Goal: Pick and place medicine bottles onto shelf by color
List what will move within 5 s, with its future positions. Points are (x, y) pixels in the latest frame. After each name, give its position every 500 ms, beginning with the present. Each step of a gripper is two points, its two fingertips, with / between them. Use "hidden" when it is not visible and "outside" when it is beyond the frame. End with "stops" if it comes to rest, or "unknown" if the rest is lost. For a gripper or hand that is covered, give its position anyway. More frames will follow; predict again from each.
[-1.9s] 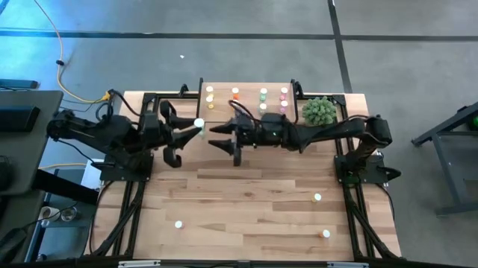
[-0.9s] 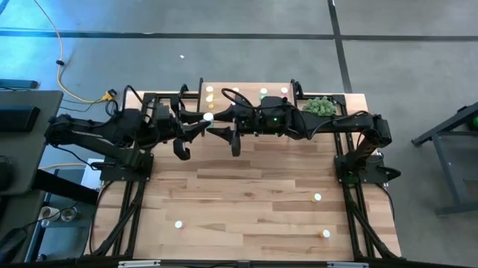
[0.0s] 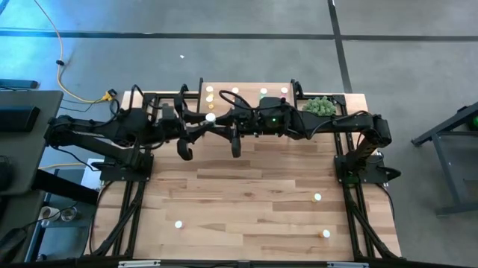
green medicine bottle with white cap: (211, 122) (211, 124) (211, 124) (211, 123) (212, 123) (213, 122) (224, 127) (229, 128) stops
robot's left gripper: (213, 116)/(214, 124) (213, 117)/(215, 127) (214, 118)/(215, 125) (214, 120)/(215, 126) (214, 119)/(215, 124) (213, 118)/(215, 123) (226, 126)/(227, 131) (233, 128)/(234, 133) (233, 126)/(234, 131) stops
robot's right gripper: (207, 129)/(208, 124) (208, 130)/(209, 126) (208, 131)/(209, 126) (208, 132)/(209, 127) (211, 135)/(212, 124) (233, 113)/(236, 101) (230, 121)/(230, 109) (231, 132)/(230, 120) (230, 132)/(230, 120) (226, 135)/(226, 123) (226, 133)/(226, 125)

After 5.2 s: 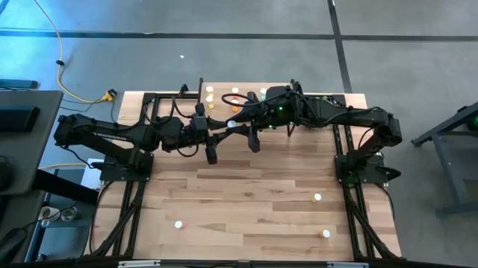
green medicine bottle with white cap: (231, 126) (244, 109) (257, 92) (269, 67) (277, 50) (271, 58) (265, 71) (264, 73) (264, 73) (262, 80) (262, 83)
robot's left gripper: (233, 124)/(235, 129) (231, 121)/(235, 132) (221, 117)/(225, 129) (215, 101)/(220, 112) (210, 84)/(216, 94) (208, 81)/(215, 90) stops
robot's right gripper: (226, 131)/(226, 125) (228, 125)/(229, 120) (250, 92)/(253, 87) (261, 67)/(265, 62) (277, 43)/(280, 38) (264, 59)/(266, 54) (261, 71)/(262, 67) (260, 72)/(261, 68) (259, 71)/(261, 68) (258, 79)/(259, 76) (259, 84)/(259, 80)

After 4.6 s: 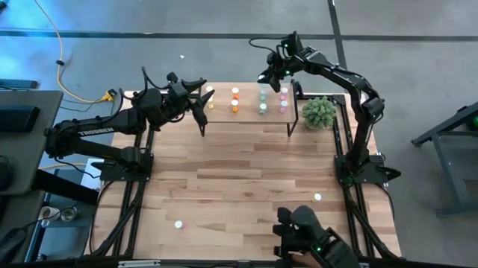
green medicine bottle with white cap: (261, 81) (262, 83) (261, 84) (261, 85) (261, 85) (260, 77) (253, 67) (245, 66) (232, 85) (224, 98) (220, 100)
robot's left gripper: (207, 80)/(214, 90) (207, 80)/(214, 89) (207, 80)/(214, 89) (207, 80)/(214, 89) (207, 81)/(214, 90) (207, 81)/(214, 91) (210, 85)/(216, 94) (213, 86)/(217, 94) (216, 90)/(219, 99) (220, 95)/(221, 104) (222, 101)/(222, 109)
robot's right gripper: (257, 81)/(258, 78) (258, 84)/(259, 80) (256, 85)/(257, 81) (256, 85)/(257, 80) (257, 86)/(258, 82) (256, 80)/(257, 76) (250, 66)/(250, 62) (239, 71)/(238, 66) (230, 87)/(228, 82) (220, 97)/(218, 92) (215, 102)/(214, 96)

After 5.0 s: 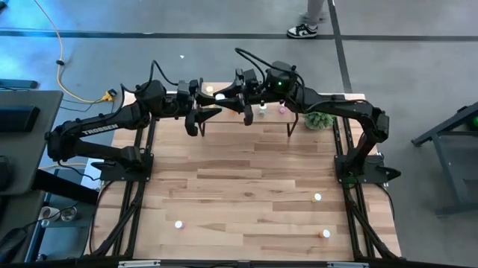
green medicine bottle with white cap: (220, 100) (220, 100) (221, 100) (223, 101) (226, 104) (226, 104) (226, 104) (226, 104) (226, 105) (226, 105) (229, 97)
robot's right gripper: (215, 102)/(214, 96) (215, 102)/(214, 96) (217, 100)/(216, 92) (236, 72)/(235, 62) (234, 95)/(233, 84) (228, 108)/(226, 97) (225, 110)/(223, 102) stops

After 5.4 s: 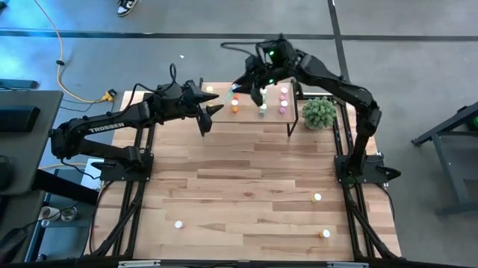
green medicine bottle with white cap: (232, 91) (251, 76) (263, 72) (262, 81) stops
robot's left gripper: (219, 97)/(223, 106) (217, 93)/(223, 102) (217, 92)/(222, 101) (217, 92)/(222, 101) (216, 91)/(222, 100) (216, 91)/(222, 100) (216, 91)/(222, 100) (216, 91)/(222, 100) (215, 95)/(221, 104) (208, 115)/(212, 124) (195, 145)/(197, 156)
robot's right gripper: (232, 92)/(232, 87) (255, 56)/(257, 51) (261, 73)/(263, 70) (260, 82)/(261, 78) (260, 83)/(262, 79) (260, 85)/(261, 81) (260, 85)/(262, 80) (260, 85)/(263, 78) (262, 76)/(265, 69) (261, 92)/(263, 85) (247, 120)/(248, 112)

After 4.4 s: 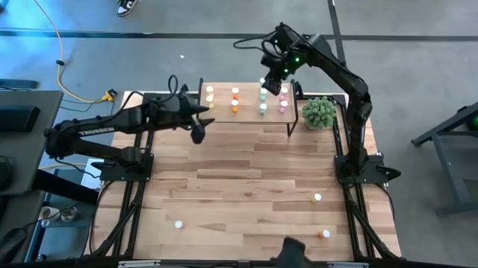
pink medicine bottle with white cap: (180, 225) (180, 225) (180, 225) (180, 225) (180, 225) (181, 225) (183, 226) (183, 225) (183, 222) (188, 213) (193, 204)
robot's left gripper: (210, 109)/(215, 119) (198, 139)/(201, 150) (186, 168)/(187, 179) (174, 195)/(173, 206) (170, 215)/(169, 226) (176, 224)/(177, 235) (184, 222)/(186, 232) (185, 223)/(186, 230) (184, 225)/(185, 230) (186, 225)/(186, 230) (195, 211)/(195, 216)
robot's right gripper: (262, 88)/(264, 81) (251, 114)/(252, 107) (238, 140)/(238, 132) (236, 146)/(237, 137) (236, 145)/(237, 137) (236, 146)/(237, 137) (236, 147)/(237, 138) (236, 147)/(237, 138) (236, 147)/(237, 138) (231, 148)/(232, 140) (229, 157)/(228, 148)

